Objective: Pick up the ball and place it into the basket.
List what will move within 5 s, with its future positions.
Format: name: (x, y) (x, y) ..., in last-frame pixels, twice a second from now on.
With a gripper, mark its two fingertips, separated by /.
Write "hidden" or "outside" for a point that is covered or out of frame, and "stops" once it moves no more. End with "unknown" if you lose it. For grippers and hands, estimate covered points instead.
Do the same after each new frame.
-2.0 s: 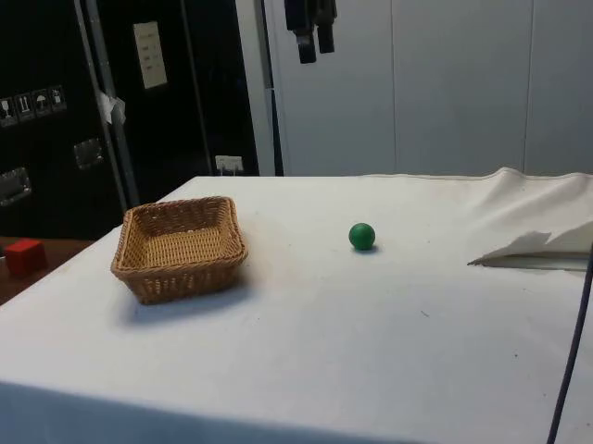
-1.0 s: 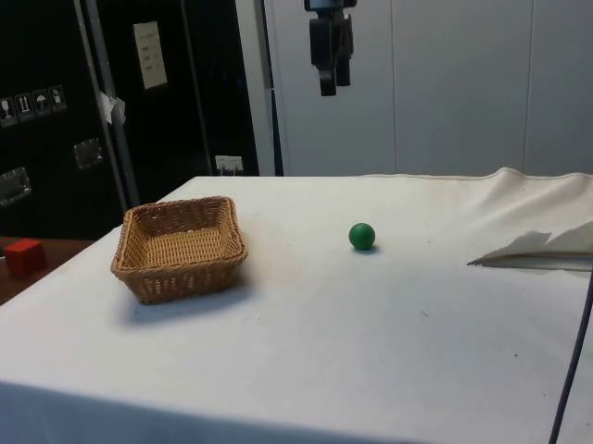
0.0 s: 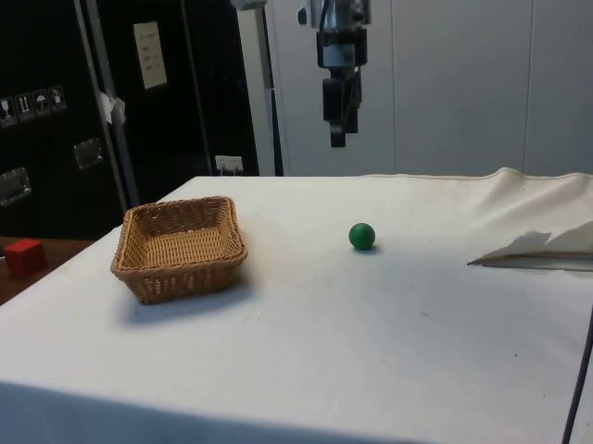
green ball: (362, 237) (362, 237) (362, 237) (362, 237) (362, 237) (362, 237) (362, 237) (360, 237) (353, 233) (341, 221) (319, 205)
black gripper: (338, 145)/(351, 131) (344, 169)/(357, 154) (350, 188)/(362, 175) (354, 207)/(367, 193) (357, 224)/(369, 209) (356, 237)/(369, 221) (354, 244)/(367, 230) (355, 246)/(364, 234) (348, 241)/(358, 229) (336, 229)/(346, 217) (314, 213)/(325, 202)

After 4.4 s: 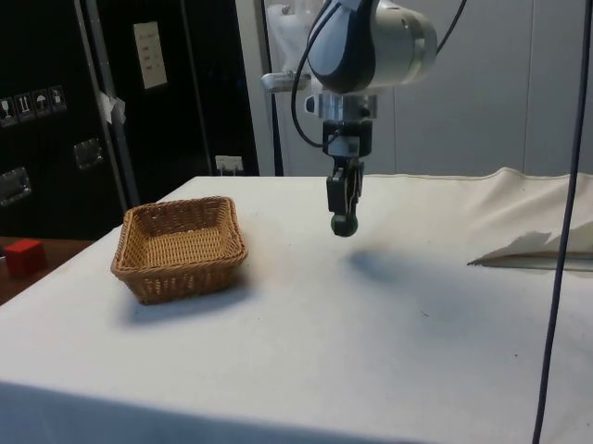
green ball: (345, 224) (324, 208) (303, 192) (282, 177) (252, 179) (222, 182) (196, 195) (178, 220) (169, 236) (165, 253) (157, 265)
black gripper: (340, 232)/(350, 220) (318, 216)/(330, 205) (297, 200)/(309, 189) (275, 184)/(288, 174) (245, 187)/(259, 176) (214, 190)/(229, 178) (187, 204)/(203, 191) (170, 230)/(185, 216) (160, 244)/(178, 230) (154, 253)/(181, 235) (152, 252)/(183, 232)

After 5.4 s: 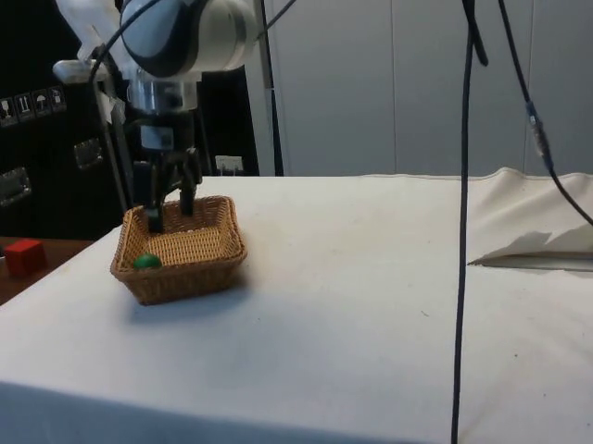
black gripper: (156, 230)/(187, 214) (167, 198)/(197, 184) (185, 166)/(216, 159) (204, 152)/(233, 147) (219, 135)/(248, 132) (228, 125)/(258, 120) (247, 115)/(274, 105) (266, 98)/(289, 85) (278, 83)/(300, 70) (289, 68)/(312, 56) (299, 62)/(319, 52)

